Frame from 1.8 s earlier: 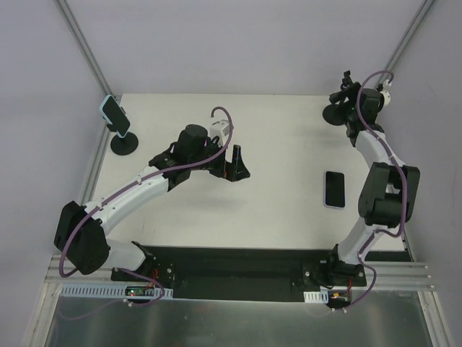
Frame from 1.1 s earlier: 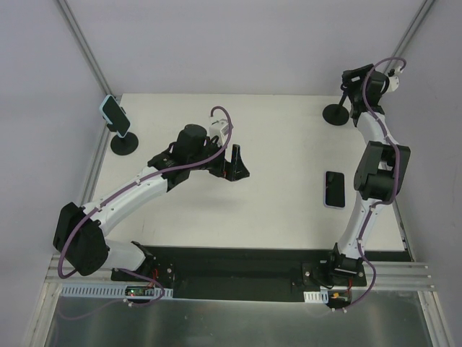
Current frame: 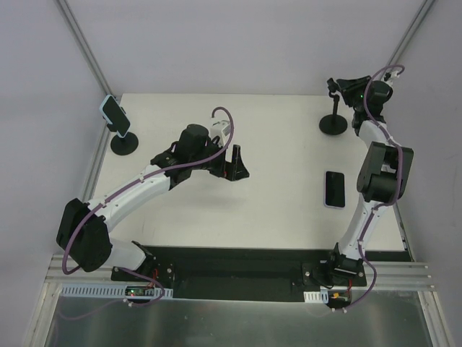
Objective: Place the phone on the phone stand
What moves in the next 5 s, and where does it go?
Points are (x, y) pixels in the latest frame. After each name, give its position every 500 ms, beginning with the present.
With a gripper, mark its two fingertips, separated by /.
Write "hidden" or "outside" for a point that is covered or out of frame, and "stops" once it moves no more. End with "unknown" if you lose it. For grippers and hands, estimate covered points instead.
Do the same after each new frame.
black phone stand: (334, 110) (268, 162) (252, 183) (250, 184) (250, 184) (250, 184) (250, 184) (250, 184) (250, 184) (260, 182) (265, 179)
robot's left gripper: (232, 166)/(249, 173) (226, 157)/(243, 165) (234, 160)/(248, 169) (242, 169)/(251, 176) (240, 167)/(252, 175) (232, 156)/(245, 164) (223, 150)/(238, 158) (214, 144)/(230, 153) (203, 140)/(222, 147) (198, 137)/(219, 145) (198, 137)/(220, 145)
robot's right gripper: (338, 81)/(339, 85) (272, 136)/(273, 138) (254, 160)/(255, 161) (253, 161)/(253, 165) (261, 171)/(272, 175) (268, 194)/(289, 193) (242, 191)/(267, 185) (226, 198)/(226, 198) (221, 193)/(221, 193) (237, 195)/(237, 195) (279, 203)/(285, 202)

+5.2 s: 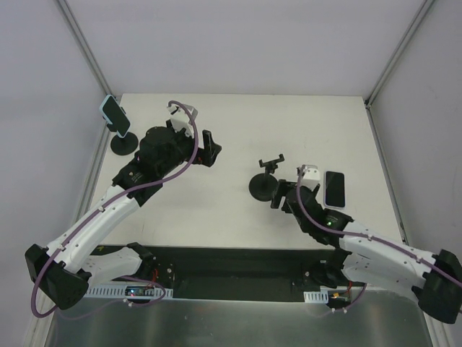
black phone stand: (266, 179) (266, 179) (265, 178) (263, 178) (255, 180) (249, 194) (247, 210) (247, 210) (247, 210) (243, 207) (240, 203)
robot's right gripper: (273, 193)/(294, 195) (273, 162)/(290, 175) (269, 155)/(281, 167) (271, 156)/(276, 161) (265, 160)/(269, 160) (246, 185)/(248, 182) (240, 200)/(250, 185) (245, 215)/(263, 201) (247, 197)/(258, 192) (247, 197)/(251, 192) (240, 186)/(241, 181)

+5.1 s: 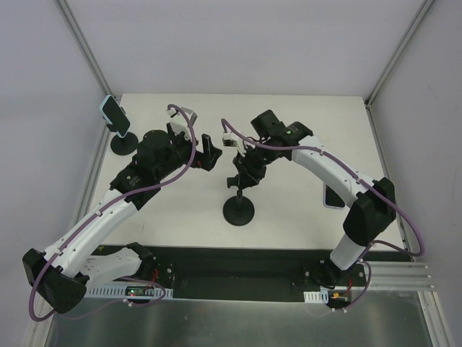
black phone with lavender case: (334, 189) (334, 189) (334, 189) (334, 189) (333, 189) (331, 188) (330, 188) (327, 188) (319, 179) (284, 167) (260, 168)
robot's left gripper: (200, 140)/(222, 150) (197, 138)/(220, 149) (197, 139)/(221, 150) (201, 140)/(224, 152) (202, 141)/(225, 153) (203, 142)/(226, 154) (205, 143)/(227, 155) (206, 143)/(228, 155) (215, 150)/(235, 162) (229, 153)/(241, 165) (234, 154)/(246, 169)
robot's right gripper: (240, 188)/(241, 182) (242, 195)/(252, 177) (305, 171)/(327, 176) (337, 180)/(354, 197) (331, 181)/(347, 196) (318, 186)/(341, 193) (322, 188)/(337, 192) (320, 191)/(336, 195) (312, 178)/(329, 182) (275, 167)/(293, 160) (253, 174)/(271, 162)

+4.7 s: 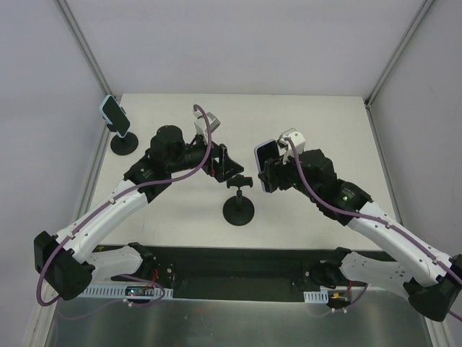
black phone with lavender case: (269, 166) (254, 170) (246, 174) (244, 181) (248, 189) (247, 193) (247, 194) (247, 194) (246, 196) (226, 175) (209, 160)
robot's left gripper: (229, 152)/(244, 167) (236, 154)/(246, 168) (240, 158)/(243, 163) (242, 167)/(243, 168) (247, 179)/(246, 180) (248, 180)/(247, 184) (250, 179)/(249, 182) (251, 184)/(251, 186) (252, 187)/(252, 189) (228, 164)/(229, 166) (207, 148)/(208, 149)
robot's right gripper: (261, 173)/(279, 163) (247, 177)/(265, 165) (235, 180)/(252, 166) (232, 188)/(253, 167) (247, 205)/(255, 193) (239, 205)/(240, 203) (239, 202)/(239, 200) (238, 204)/(238, 202) (240, 207)/(253, 190) (262, 193)/(282, 182) (251, 181)/(265, 176)

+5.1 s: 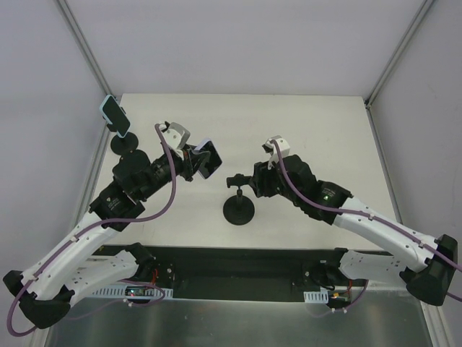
black phone with lavender case: (207, 158) (209, 159) (210, 160) (212, 162) (220, 173) (237, 200) (256, 193) (258, 188) (251, 188) (242, 188) (239, 185)
robot's left gripper: (207, 148)/(209, 149) (211, 150)/(213, 151) (212, 151)/(214, 152) (212, 151)/(214, 153) (219, 162)/(220, 164) (240, 190)/(239, 193) (262, 184)/(262, 186) (263, 180)/(263, 182) (259, 181)/(258, 183) (240, 174)/(241, 176) (233, 172)/(235, 174)
robot's right gripper: (249, 181)/(261, 176) (248, 180)/(254, 178) (248, 181)/(252, 179) (249, 180)/(250, 180) (251, 177)/(251, 177) (249, 178)/(249, 178) (248, 179)/(248, 178) (249, 177)/(249, 177) stops

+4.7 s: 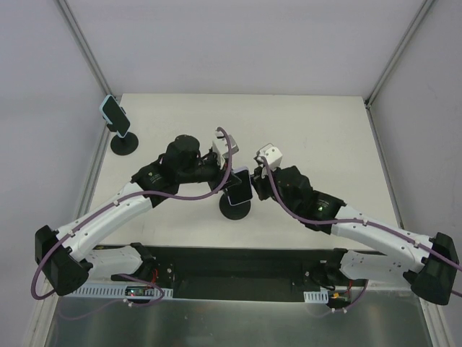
black phone stand: (236, 197) (239, 199) (242, 201) (243, 189) (241, 185) (238, 191) (235, 197) (232, 203) stops
black phone with lavender case: (238, 186) (241, 183) (243, 181) (243, 171) (241, 170) (234, 181) (232, 185) (230, 188) stops
robot's left gripper: (236, 175)/(237, 177) (238, 170)/(239, 172) (242, 172)/(244, 174) (243, 172)/(245, 173) (238, 159)/(240, 160) (235, 173)/(236, 174) (237, 176)/(238, 178) (235, 178)/(236, 180) (236, 181)/(236, 183) (237, 180)/(237, 182) (231, 173)/(236, 183)
robot's right gripper: (250, 176)/(251, 176) (255, 175)/(255, 175) (259, 179)/(259, 179) (251, 190)/(268, 185) (248, 188)/(267, 175) (247, 191)/(253, 177) (235, 185)/(237, 175) (232, 187)/(233, 184) (231, 191)/(235, 179) (237, 195)/(241, 181) (246, 200)/(251, 185)

